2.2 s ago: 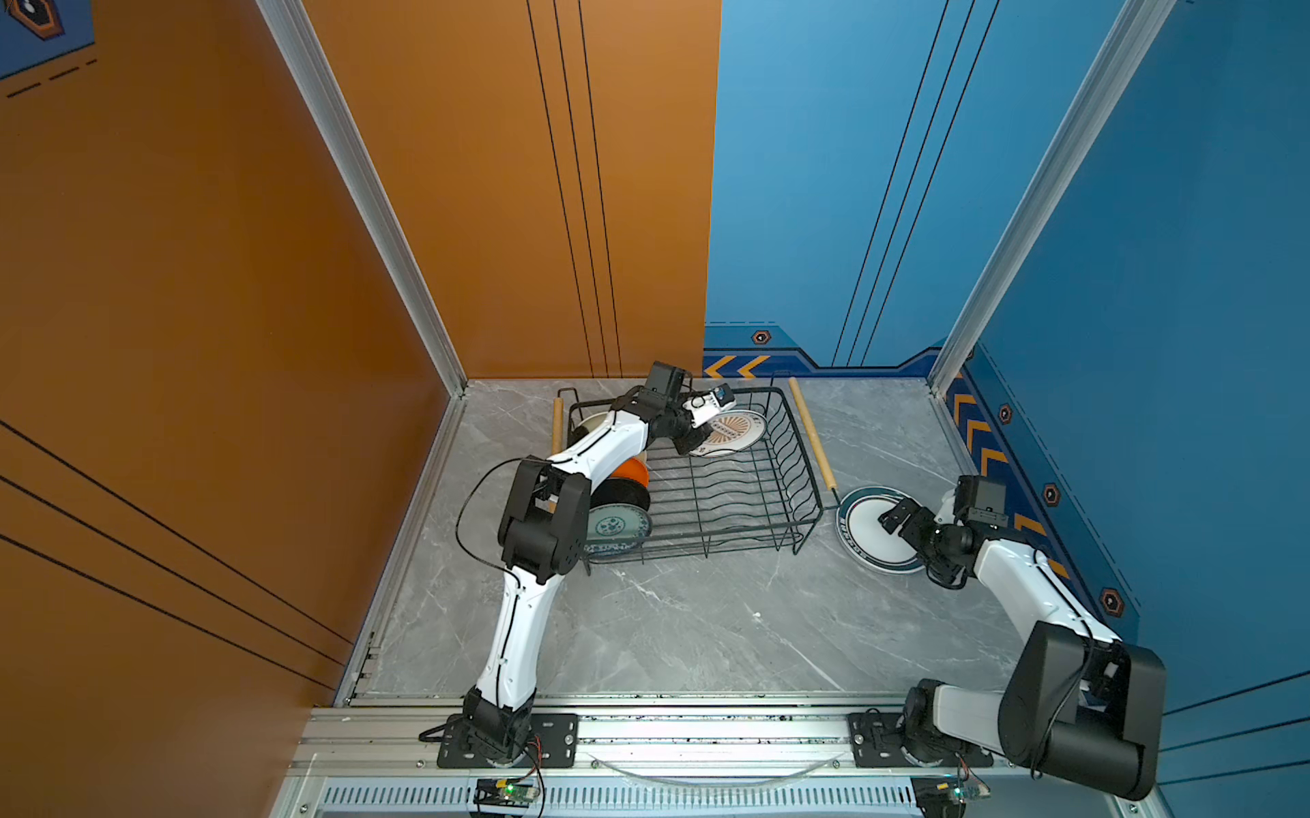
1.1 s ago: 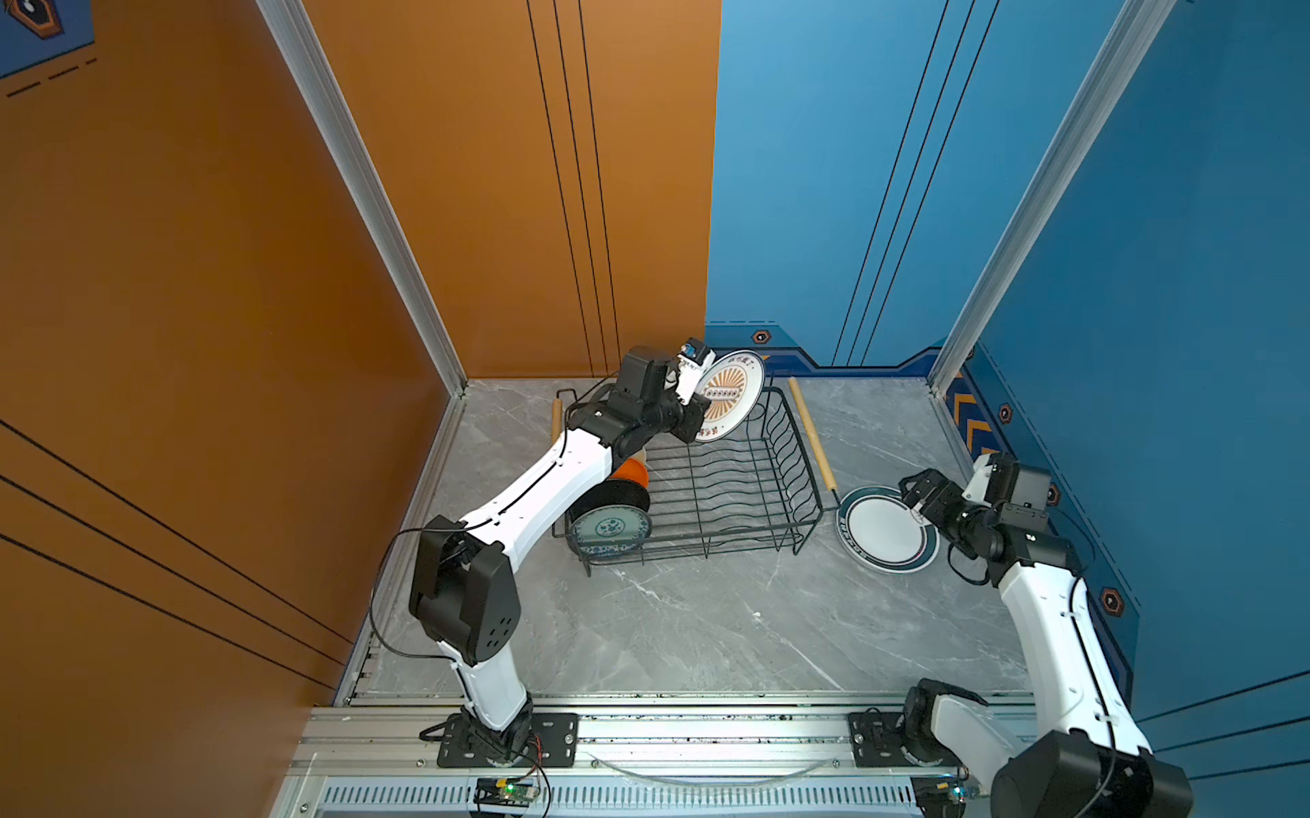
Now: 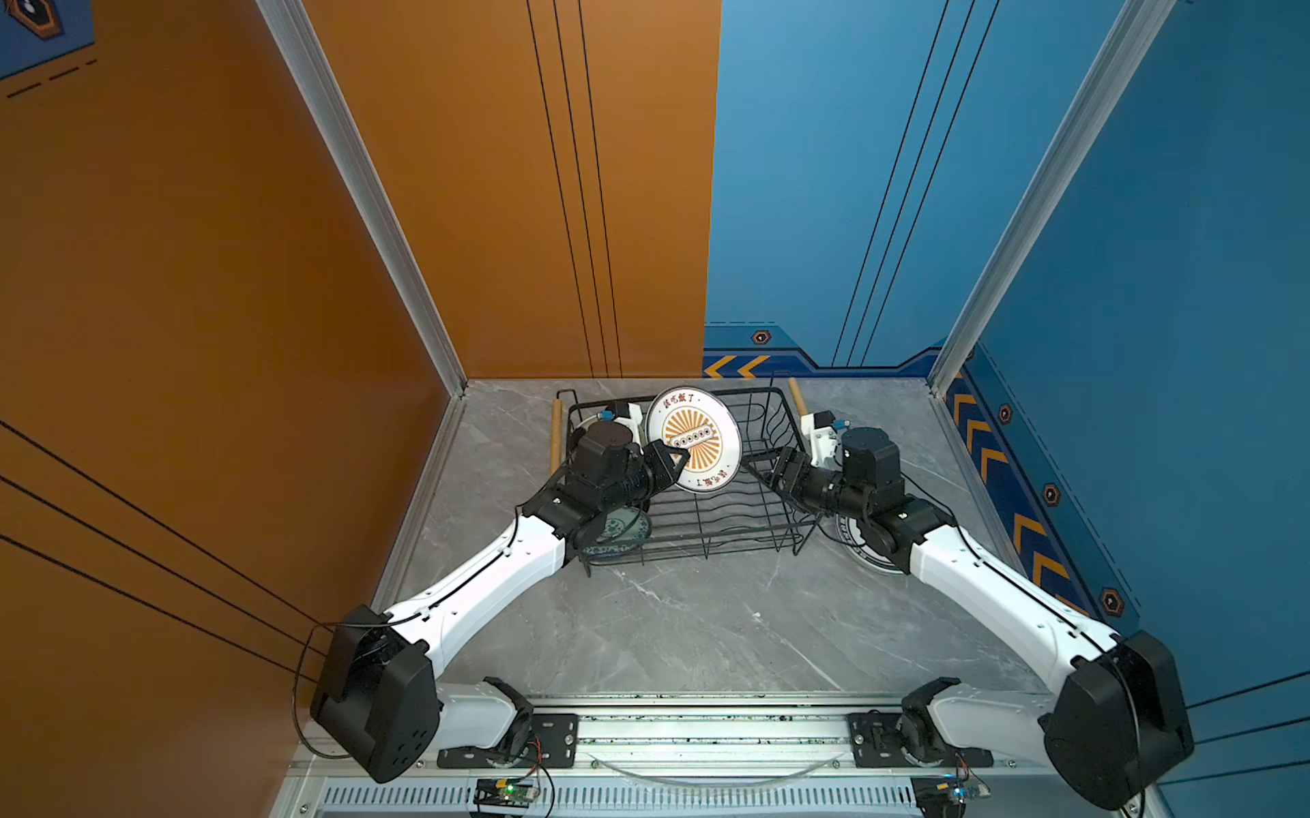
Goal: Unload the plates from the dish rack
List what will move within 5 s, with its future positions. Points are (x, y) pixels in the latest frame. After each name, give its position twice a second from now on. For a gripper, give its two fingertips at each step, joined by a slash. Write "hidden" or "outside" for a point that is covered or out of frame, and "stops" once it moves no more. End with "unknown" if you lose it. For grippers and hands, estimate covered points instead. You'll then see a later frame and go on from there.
white plate with orange sunburst: (694, 438) (698, 430) (702, 423) (714, 420) (793, 402) (912, 458) (907, 509) (901, 528) (896, 533) stops
robot's left gripper: (685, 457)/(689, 454) (695, 456)/(698, 453) (698, 447)/(703, 443) (694, 465)/(715, 451) (620, 460)/(666, 452) (586, 473)/(639, 473) (578, 480)/(633, 482) (570, 489)/(625, 490) (566, 490)/(621, 491) (562, 490)/(617, 490) (553, 489)/(609, 488)
robot's right gripper: (743, 461)/(762, 477) (722, 448)/(732, 460) (724, 435)/(726, 439) (724, 435)/(725, 437) (822, 394)/(823, 396) (934, 484)/(936, 486) (929, 531)/(931, 533) (922, 537)/(924, 539) (916, 540)/(921, 546) (912, 548)/(924, 563) (908, 548)/(925, 569)

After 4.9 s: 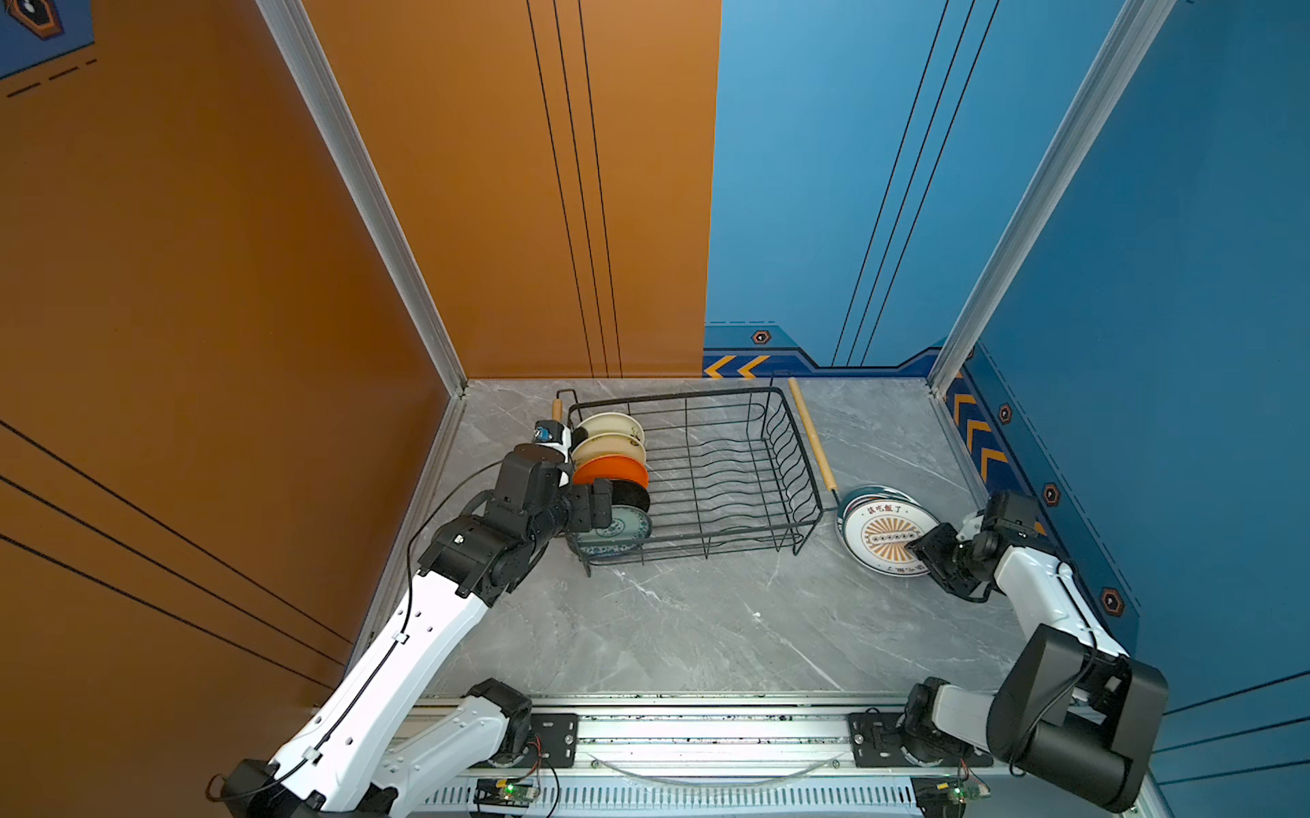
robot's left gripper: (554, 489)/(610, 488) (552, 489)/(608, 488) (551, 491)/(607, 490) (554, 491)/(610, 493) (585, 478)/(637, 501) (605, 488)/(635, 535) (611, 493)/(628, 530) (609, 493)/(621, 518) (608, 501)/(616, 517) stops
robot's right gripper: (909, 548)/(925, 567) (905, 546)/(927, 573) (890, 525)/(926, 562) (888, 520)/(928, 556) (899, 500)/(941, 537) (894, 487)/(933, 524) (890, 477)/(924, 513) (886, 478)/(918, 513) stops

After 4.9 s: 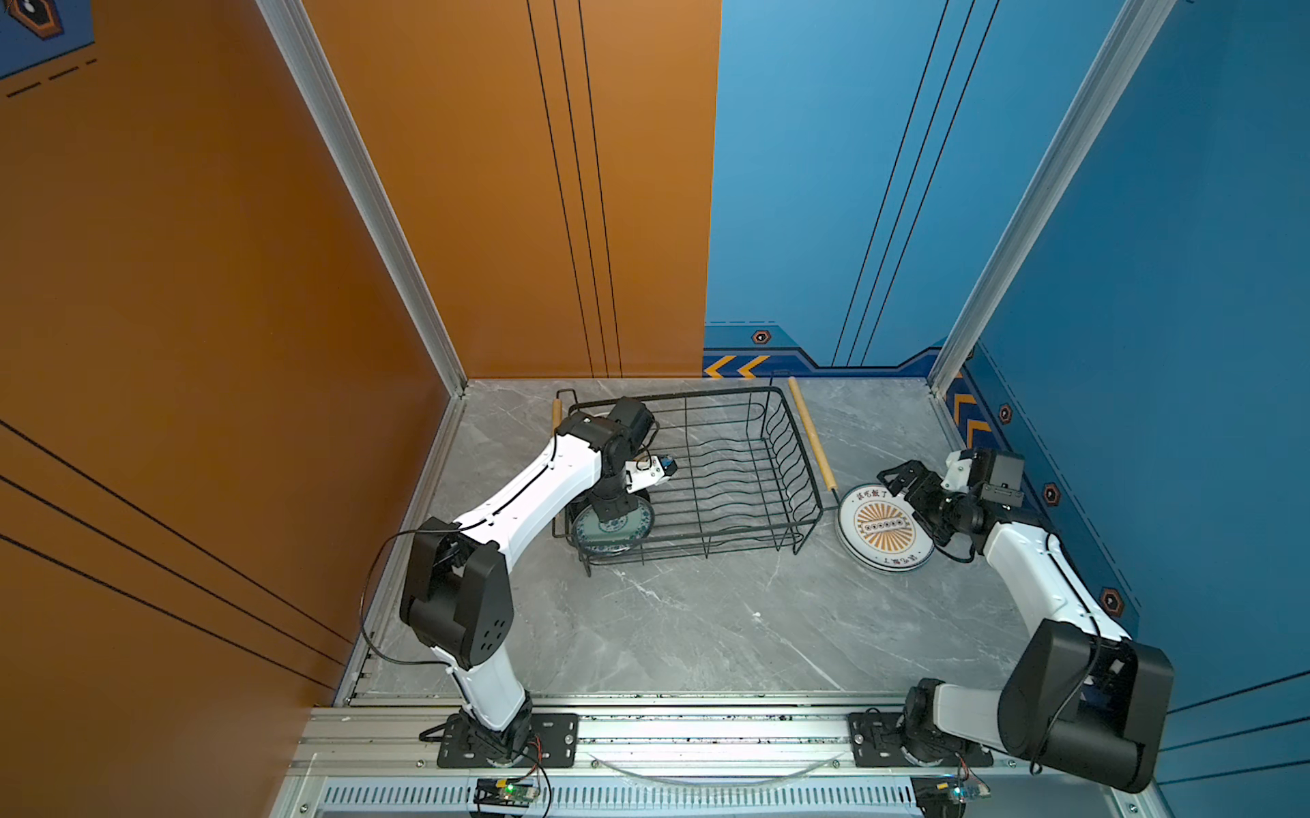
teal patterned plate: (614, 526) (624, 513) (649, 477) (691, 434) (720, 444) (729, 433) (731, 431) (736, 435) (781, 415) (837, 389) (887, 405)
robot's left gripper: (610, 503)/(612, 508) (617, 504)/(619, 508) (640, 459)/(642, 462) (673, 425)/(677, 426) (699, 445)/(702, 444) (708, 438)/(712, 437) (707, 436)/(714, 433) (710, 447)/(731, 442) (691, 439)/(718, 437) (645, 444)/(678, 449) (610, 442)/(654, 460)
robot's right gripper: (882, 477)/(913, 513) (883, 475)/(914, 511) (884, 451)/(917, 485) (813, 427)/(836, 449) (766, 436)/(782, 453) (744, 432)/(747, 440) (746, 429)/(747, 431) (753, 433)/(754, 435) (766, 427)/(768, 428) (841, 390)/(843, 393) (920, 405)/(922, 407)

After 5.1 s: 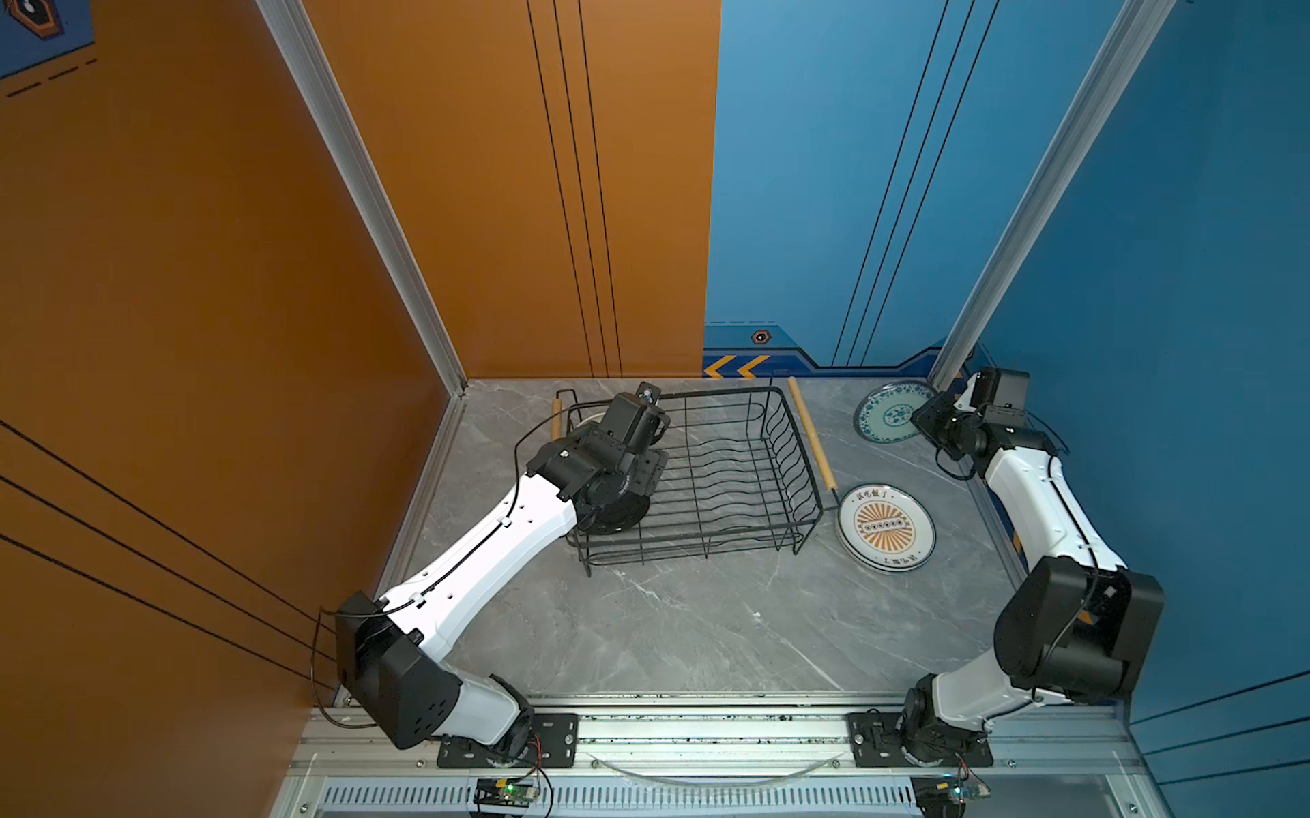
teal patterned plate: (897, 411) (883, 426) (869, 429) (858, 437) (849, 442) stops
robot's left gripper: (606, 441)/(651, 461) (592, 438)/(644, 460) (583, 443)/(636, 455) (586, 447)/(639, 457) (588, 450)/(641, 460) (594, 458)/(645, 476) (600, 462)/(645, 489) (605, 464)/(635, 495) (605, 470)/(627, 494) (603, 483)/(617, 498) (607, 487)/(612, 493)
robot's right gripper: (918, 415)/(921, 417) (903, 430)/(906, 432) (888, 430)/(890, 432) (874, 441)/(876, 443) (867, 444)/(874, 453) (861, 441)/(875, 459) (860, 426)/(883, 459) (870, 431)/(894, 465) stops

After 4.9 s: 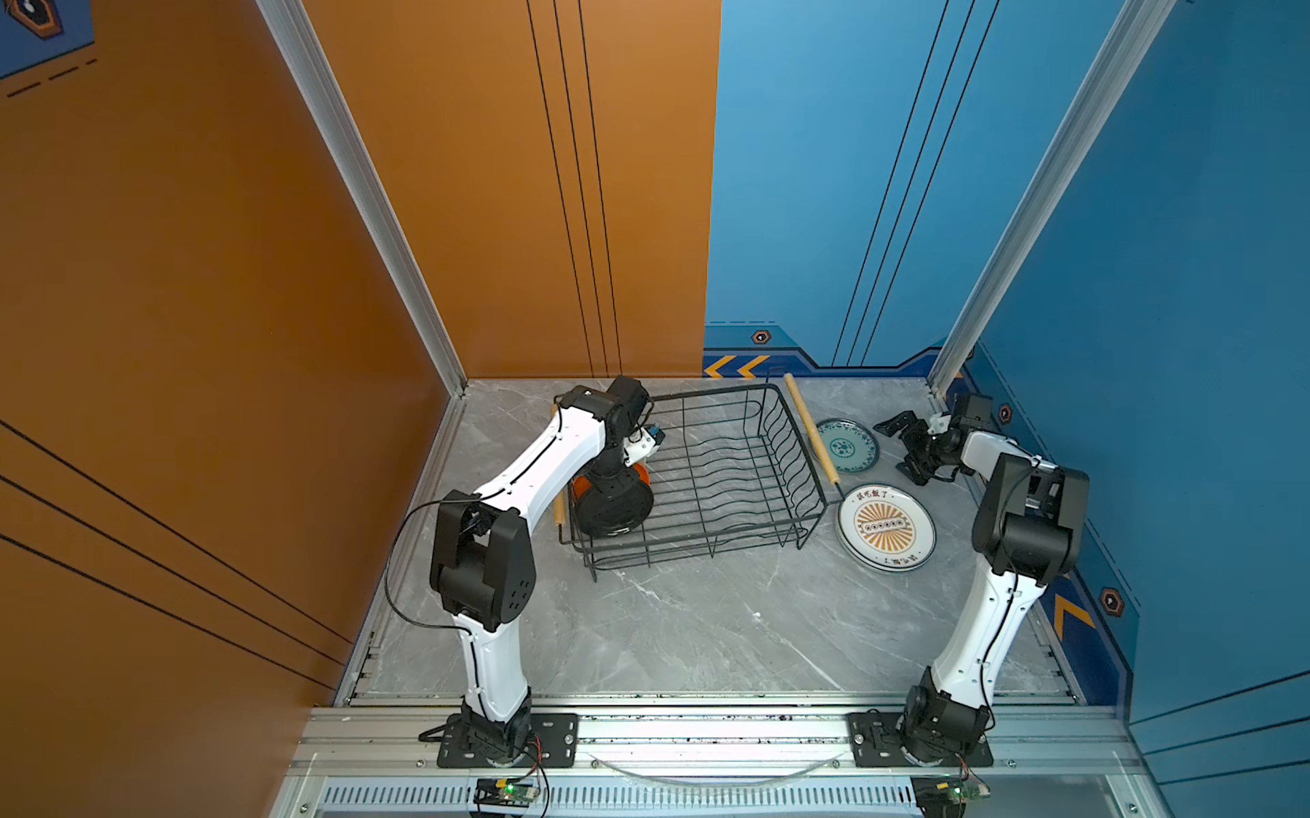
black plate: (614, 507) (620, 504) (630, 486) (644, 458) (660, 431) (687, 409) (711, 409) (721, 407) (722, 412) (755, 387) (880, 366)
robot's left gripper: (606, 486)/(612, 494) (607, 489)/(609, 492) (610, 489)/(612, 492) (622, 465)/(625, 467) (643, 428)/(646, 429) (667, 420)/(671, 420) (689, 424)/(691, 423) (700, 426)/(702, 424) (699, 428)/(715, 417) (679, 444)/(704, 437) (621, 436)/(672, 445)
robot's right gripper: (878, 429)/(898, 465) (878, 429)/(897, 464) (878, 428)/(897, 464) (878, 429)/(897, 465) (894, 401)/(915, 437) (821, 394)/(840, 419) (744, 415)/(757, 432) (731, 408)/(735, 418) (731, 413)/(731, 414) (769, 389)/(770, 391) (892, 370)/(894, 372)

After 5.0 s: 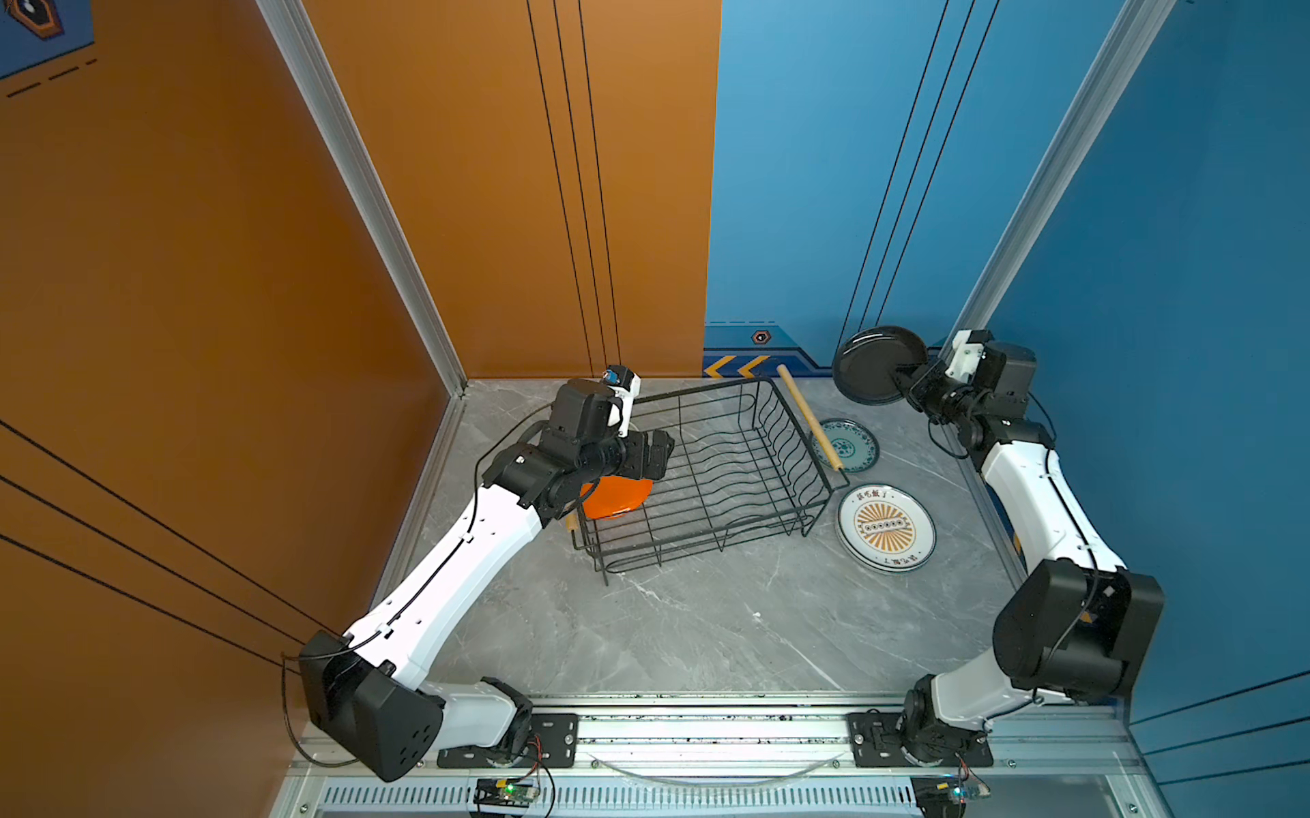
black plate: (880, 366) (876, 425) (870, 433) (864, 436) (855, 440) stops
robot's left gripper: (621, 436)/(672, 445) (602, 436)/(653, 457) (599, 418)/(651, 441) (590, 419)/(641, 443) (585, 420)/(636, 444) (583, 420)/(635, 444) (594, 435)/(640, 463) (598, 449)/(637, 482) (597, 461)/(627, 488) (604, 469)/(619, 483) (610, 475)/(616, 481)
robot's right gripper: (892, 370)/(894, 372) (888, 429)/(890, 431) (881, 438)/(883, 440) (875, 439)/(879, 443) (866, 443)/(879, 455) (858, 441)/(880, 458) (850, 449)/(884, 469) (851, 451)/(892, 474) stops

